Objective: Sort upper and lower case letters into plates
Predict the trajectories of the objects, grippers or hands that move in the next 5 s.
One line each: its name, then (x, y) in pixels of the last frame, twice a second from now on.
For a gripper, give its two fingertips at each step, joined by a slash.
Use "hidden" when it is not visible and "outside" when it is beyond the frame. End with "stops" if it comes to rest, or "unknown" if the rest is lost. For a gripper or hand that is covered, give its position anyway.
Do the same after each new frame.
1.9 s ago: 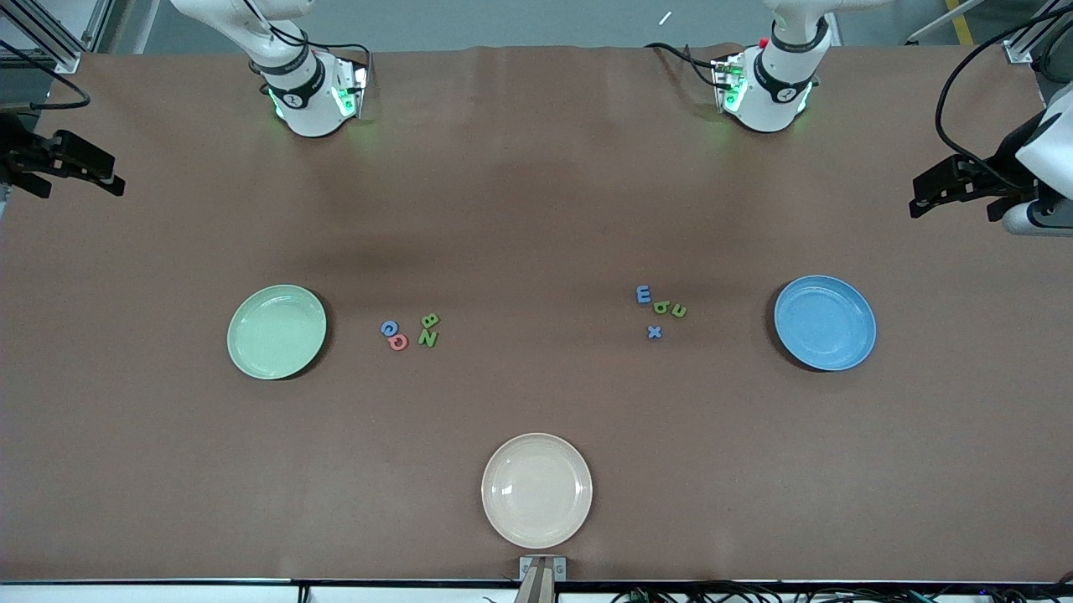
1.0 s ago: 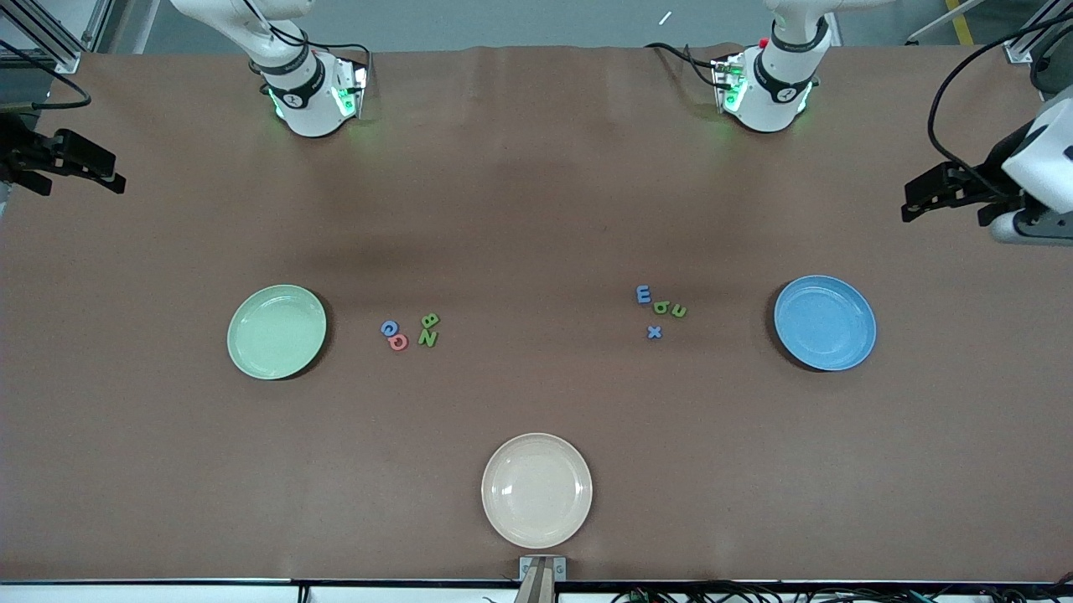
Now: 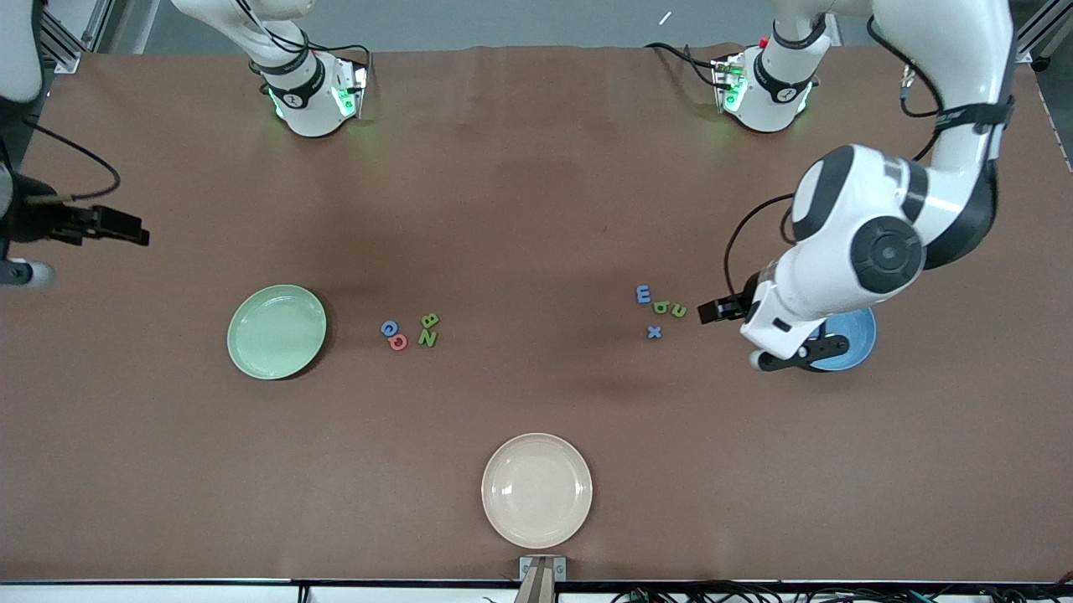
robot's left gripper: (708, 316)/(759, 305) (677, 331)/(721, 309) (675, 328)/(705, 296) (672, 327)/(693, 292) (668, 325)/(687, 294) (669, 324)/(684, 299) (670, 322)/(682, 304) (674, 322)/(680, 313) (717, 324)/(726, 316) (792, 304)/(804, 301) (812, 303)/(825, 301)
robot's right gripper: (85, 239)/(146, 239) (128, 291)/(181, 301) (190, 322)/(238, 335) (288, 325)/(332, 333) (339, 314)/(381, 322) (356, 315)/(396, 323) (366, 316)/(405, 323) (365, 315)/(404, 323) (366, 320)/(399, 327) (369, 324)/(399, 330) (377, 328)/(394, 331)

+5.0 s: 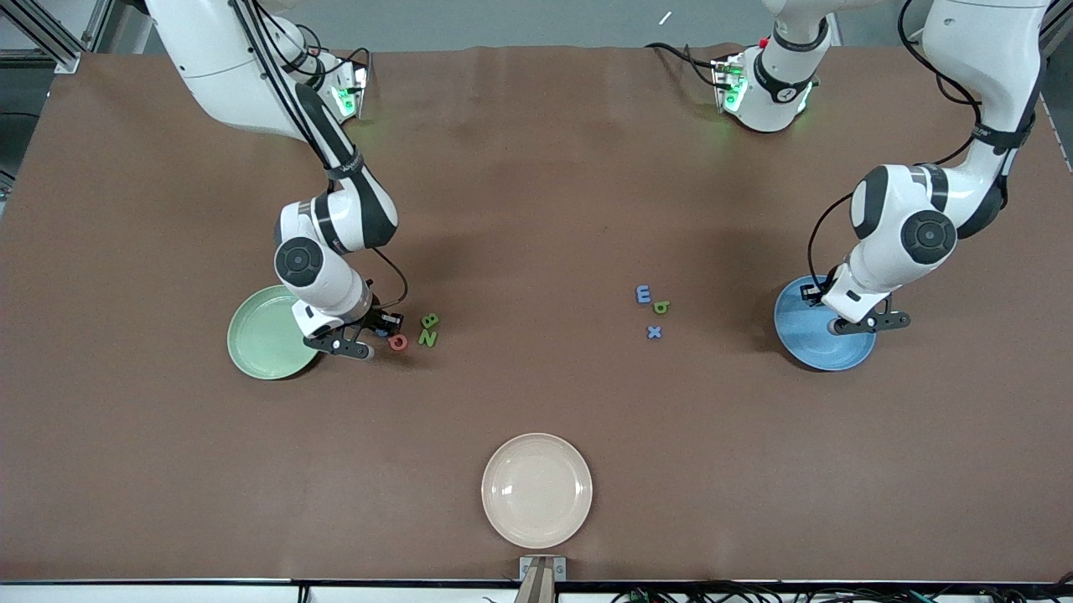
blue letter G: (386, 330) hidden hidden hidden hidden hidden hidden (303, 330) stops
red letter Q: (397, 342) (397, 342) (397, 342) (397, 342) (397, 342) (397, 342) (397, 342) hidden hidden hidden (379, 368)
robot's left gripper: (811, 303)/(824, 302) (803, 303)/(816, 301) (799, 303)/(817, 301) (777, 313)/(822, 312) (711, 325)/(757, 326) (640, 348)/(684, 343) (632, 345)/(668, 341) (640, 336)/(672, 333) (642, 329)/(670, 327) (640, 330)/(666, 328) (644, 332)/(660, 330)
robot's right gripper: (377, 328)/(394, 331) (358, 325)/(374, 330) (292, 332)/(309, 335) (292, 324)/(308, 327) (276, 320)/(314, 328) (305, 324)/(344, 341) (369, 328)/(404, 351) (379, 331)/(412, 354) (382, 329)/(414, 351) (389, 333)/(412, 349) (400, 341)/(401, 341)

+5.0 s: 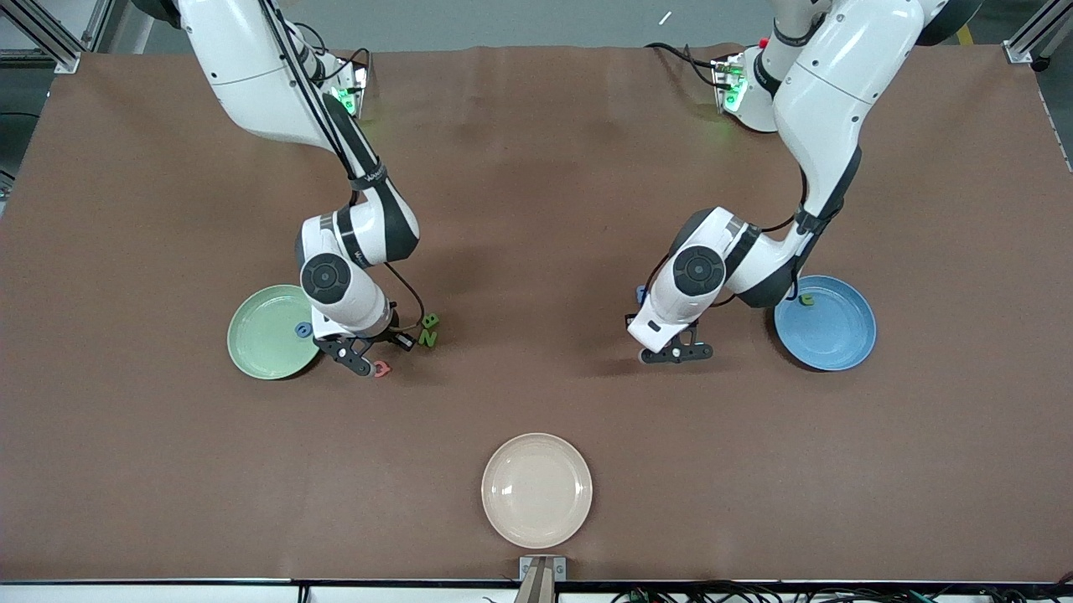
red letter Q: (379, 368) (379, 368) (381, 368) (381, 368) (381, 368) (381, 368) (381, 368) (382, 370) (327, 355) hidden hidden
robot's left gripper: (644, 332)/(659, 331) (647, 339)/(659, 338) (715, 336)/(728, 336) (799, 315)/(812, 316) (831, 306)/(844, 309) (822, 309)/(835, 311) (823, 308)/(836, 310) (810, 311)/(847, 318) (751, 316)/(798, 316) (666, 315)/(707, 302) (653, 319)/(690, 305)
robot's right gripper: (399, 340)/(400, 340) (380, 342)/(386, 346) (352, 346)/(378, 373) (370, 344)/(390, 379) (354, 356)/(371, 392) (368, 356)/(380, 389) (375, 360)/(383, 383) (379, 364)/(385, 379) (320, 349)/(330, 362) (269, 329)/(281, 337) (266, 317)/(279, 325)

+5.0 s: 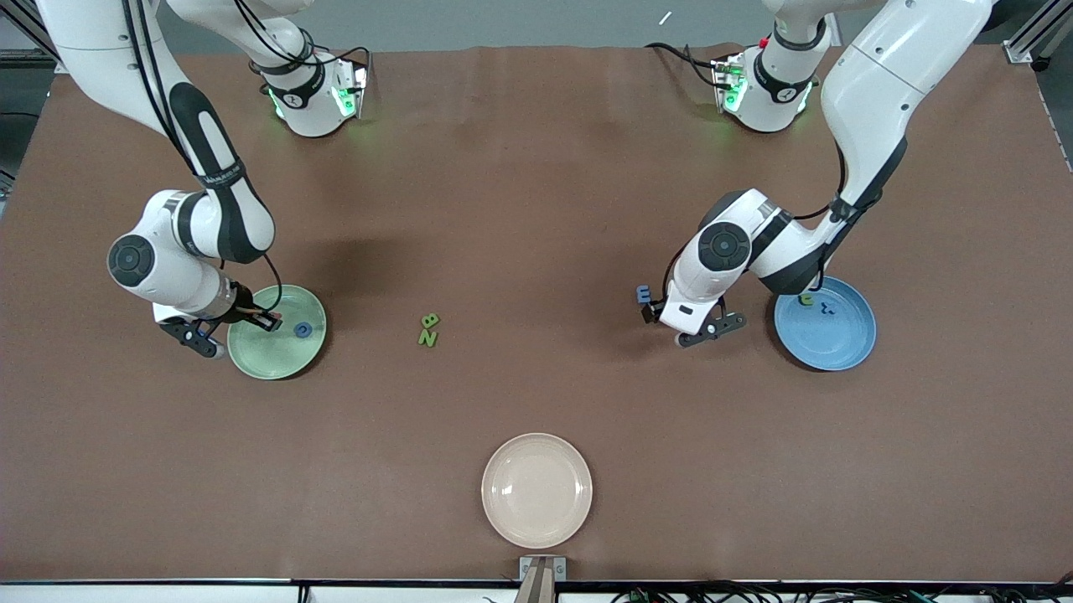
robot's left gripper: (654, 319)/(691, 305) (650, 317)/(683, 305) (648, 312)/(675, 303) (651, 310)/(668, 304) (653, 309)/(668, 304) (683, 326)/(700, 321) (765, 329)/(784, 329) (817, 327)/(835, 328) (827, 335)/(845, 338) (828, 341)/(846, 344) (828, 342)/(848, 346)
robot's right gripper: (266, 317)/(278, 325) (274, 314)/(289, 322) (263, 306)/(299, 325) (326, 314)/(368, 326) (380, 326)/(423, 333) (401, 334)/(437, 342) (416, 339)/(445, 346) (426, 341)/(441, 345) (409, 341)/(423, 345) (328, 350)/(344, 352) (239, 350)/(255, 350)

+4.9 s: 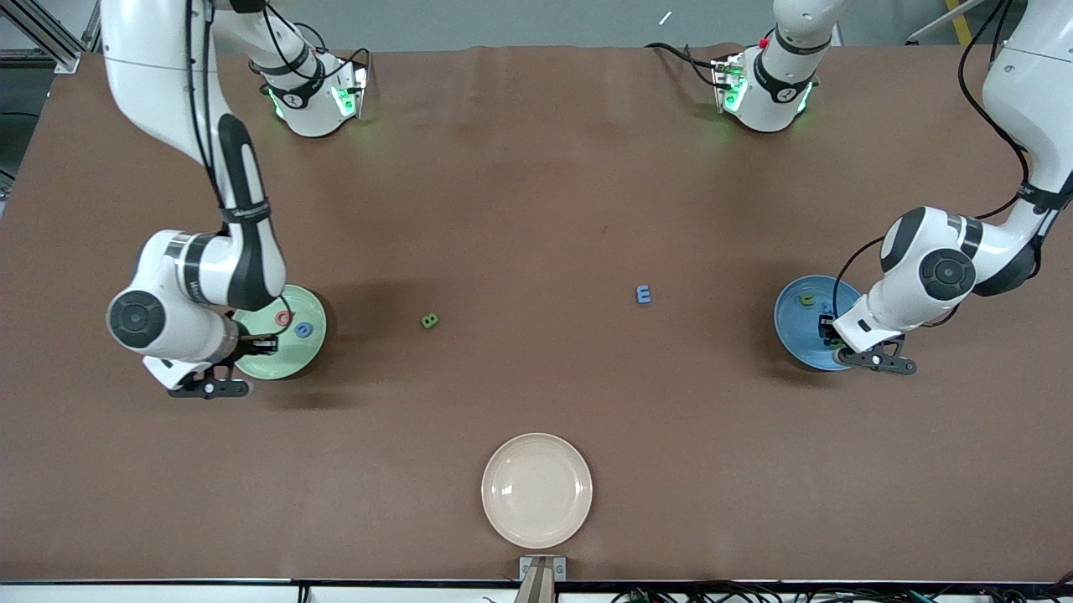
robot's left gripper: (828, 342)/(846, 345) (820, 337)/(850, 343) (789, 329)/(837, 336) (688, 315)/(735, 311) (636, 307)/(678, 296) (622, 303)/(655, 294) (628, 300)/(651, 294) (631, 298)/(651, 293) (634, 297)/(646, 295) (657, 317)/(669, 315) (732, 340)/(745, 339)
robot's right gripper: (253, 351)/(270, 351) (232, 340)/(248, 339) (241, 326)/(256, 325) (248, 317)/(262, 317) (251, 321)/(266, 320) (245, 322)/(276, 321) (273, 315)/(313, 326) (366, 305)/(398, 332) (409, 299)/(434, 329) (414, 306)/(434, 331) (419, 309)/(437, 332)

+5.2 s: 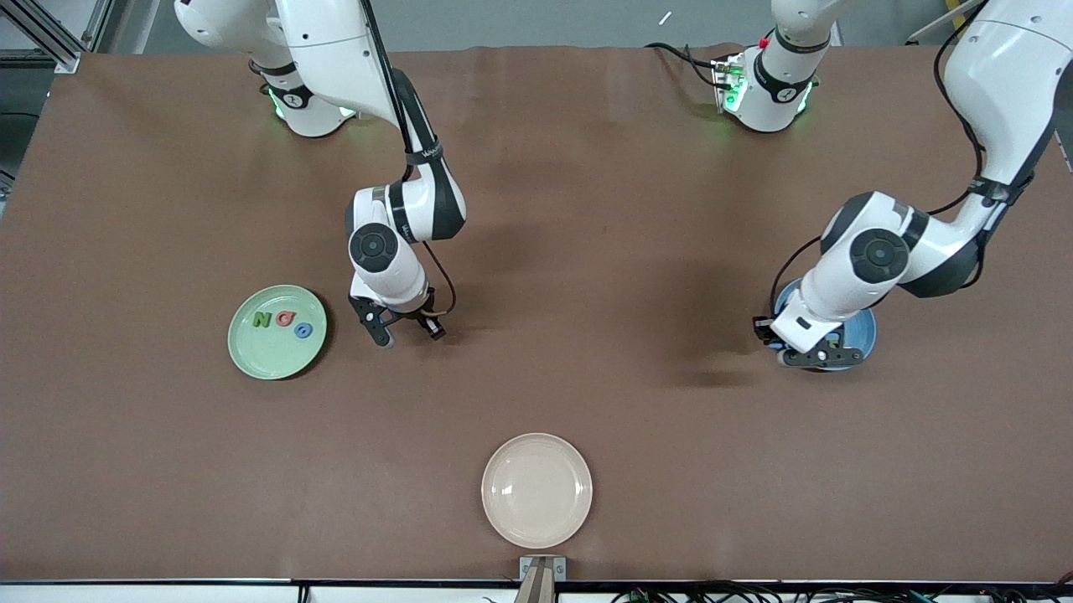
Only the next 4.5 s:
robot's left gripper: (767, 341)/(780, 341) (805, 339)/(819, 339) (807, 336)/(820, 337) (809, 335)/(822, 336) (809, 336)/(823, 337) (805, 342)/(843, 345) (813, 349)/(861, 352) (826, 364)/(873, 364) (808, 361)/(853, 362) (793, 361)/(841, 360)
robot's right gripper: (424, 309)/(439, 331) (429, 318)/(435, 327) (388, 331)/(396, 341) (302, 337)/(312, 344) (256, 336)/(267, 342) (265, 338)/(276, 344) (274, 340)/(284, 346) (265, 335)/(290, 349) (225, 322)/(265, 336) (172, 313)/(217, 326)

